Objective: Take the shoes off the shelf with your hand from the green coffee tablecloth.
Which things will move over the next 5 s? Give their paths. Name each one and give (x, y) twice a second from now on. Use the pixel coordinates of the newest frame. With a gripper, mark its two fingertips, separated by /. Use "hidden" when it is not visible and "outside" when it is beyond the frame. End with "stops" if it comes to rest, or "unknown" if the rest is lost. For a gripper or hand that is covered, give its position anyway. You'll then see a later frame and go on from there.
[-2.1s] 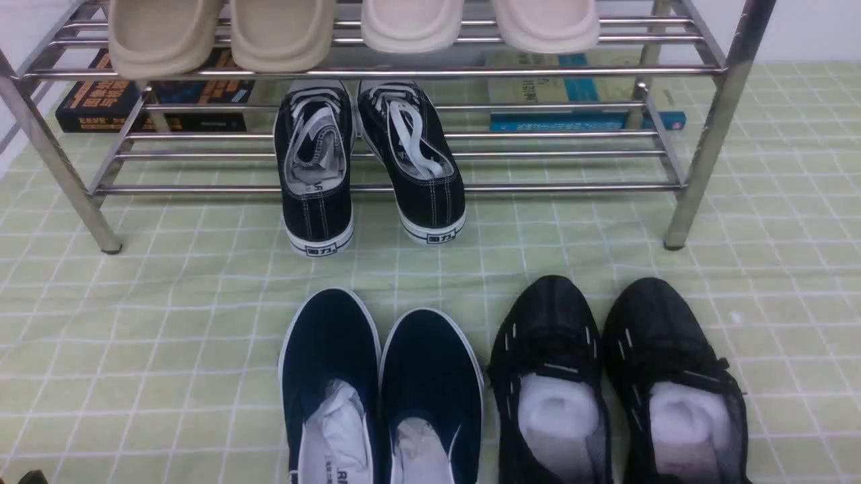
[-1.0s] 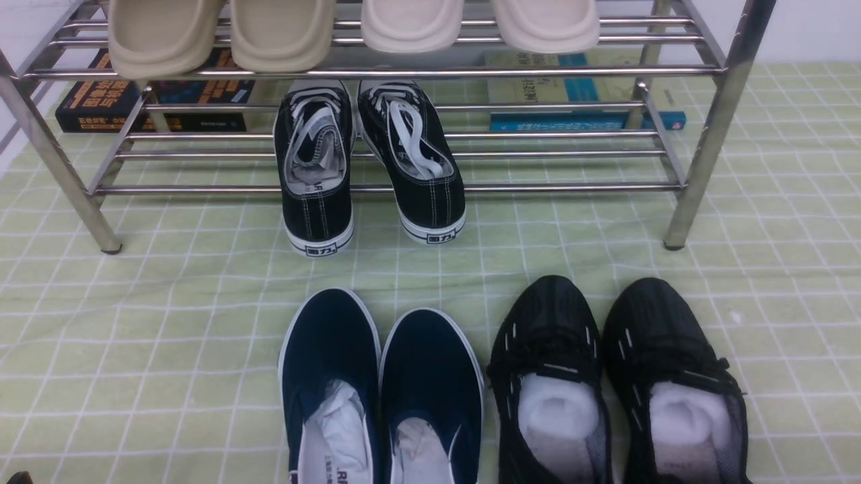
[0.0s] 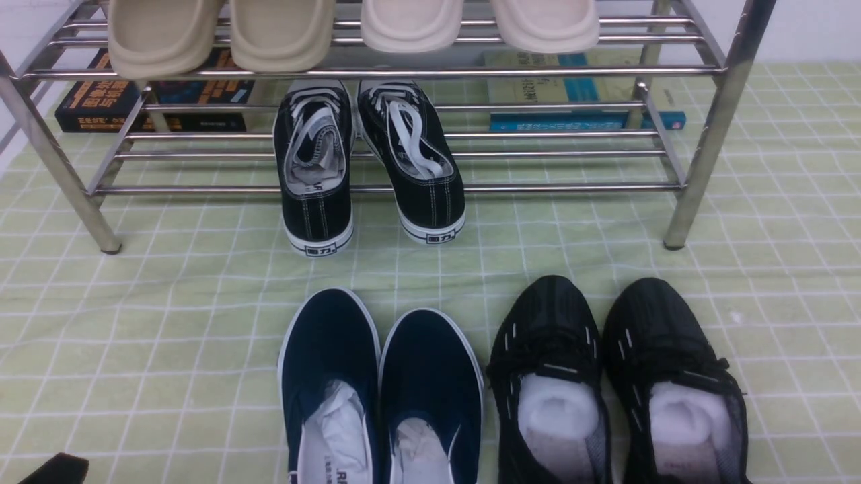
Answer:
black canvas sneaker with white laces: (315, 165) (315, 165) (315, 165) (315, 165) (315, 165) (306, 167) (218, 197) (118, 300) (119, 387) (79, 388) (100, 390)
robot's left gripper: outside/(65, 471) (15, 406)/(15, 406) (112, 255)/(121, 251) (246, 173)/(290, 160) (274, 179)/(313, 168) (289, 185)/(291, 185) (182, 188)/(184, 188) (6, 357)/(9, 357) (71, 408)/(74, 408) (33, 395)/(36, 395) (53, 437)/(57, 436)

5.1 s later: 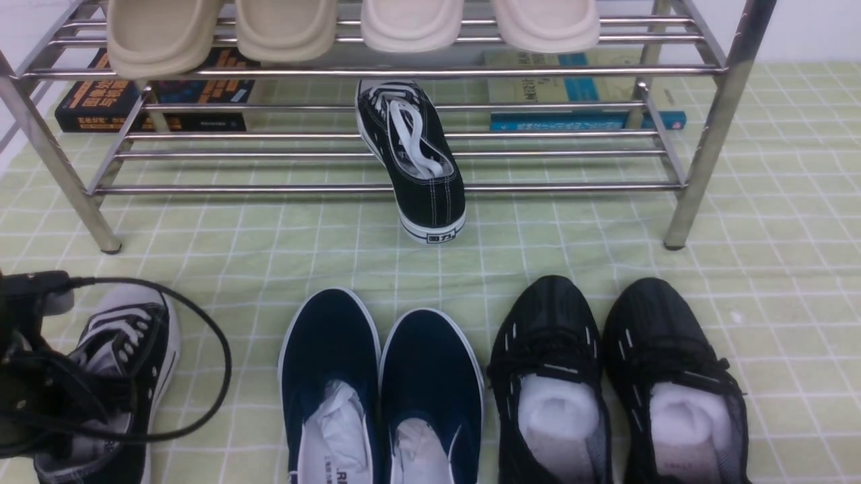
black canvas sneaker with white laces: (414, 157) (414, 157) (414, 157) (414, 157) (414, 157) (414, 161) (376, 186) (273, 246) (224, 341) (221, 381) (216, 380)
robot's left gripper: (56, 442)/(59, 442) (21, 464)/(76, 453) outside/(46, 324) (278, 206)/(285, 204) (372, 160)/(416, 137) (393, 164)/(405, 157) (357, 186)/(357, 186) (236, 172)/(238, 172) (179, 356)/(181, 355) (181, 405)/(184, 404) (169, 393)/(201, 389)

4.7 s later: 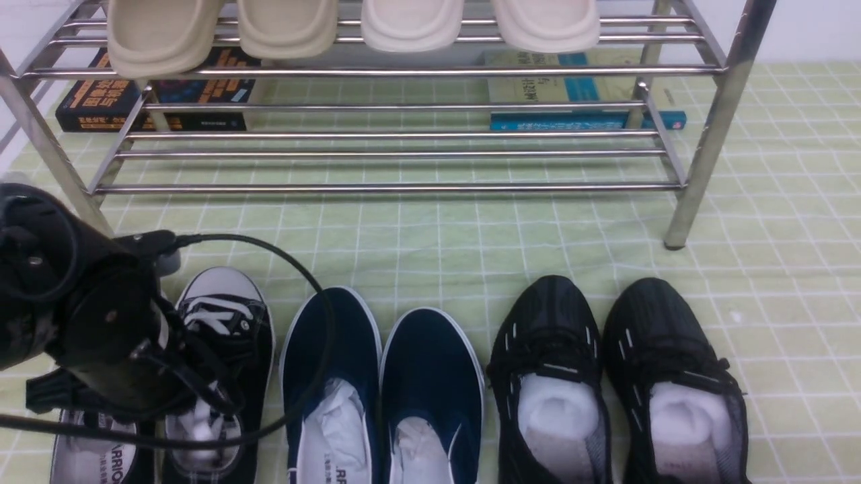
robot's left gripper: (177, 403)/(181, 401) (156, 385)/(207, 378) (29, 335)/(60, 331) outside outside (1, 416)/(3, 416) (50, 437)/(55, 438) outside outside stops

